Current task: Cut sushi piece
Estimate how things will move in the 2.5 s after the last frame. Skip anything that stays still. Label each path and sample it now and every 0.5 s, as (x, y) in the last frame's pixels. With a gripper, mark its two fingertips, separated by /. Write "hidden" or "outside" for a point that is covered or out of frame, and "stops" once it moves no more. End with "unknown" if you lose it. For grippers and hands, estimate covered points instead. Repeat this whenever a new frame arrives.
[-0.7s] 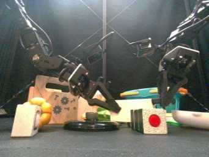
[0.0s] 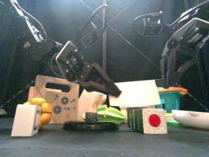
right gripper: (164, 87)/(169, 88) (168, 91)/(172, 92) (167, 90)/(171, 91) (166, 89)/(170, 90) (166, 92)/(171, 93) (166, 93)/(170, 94)

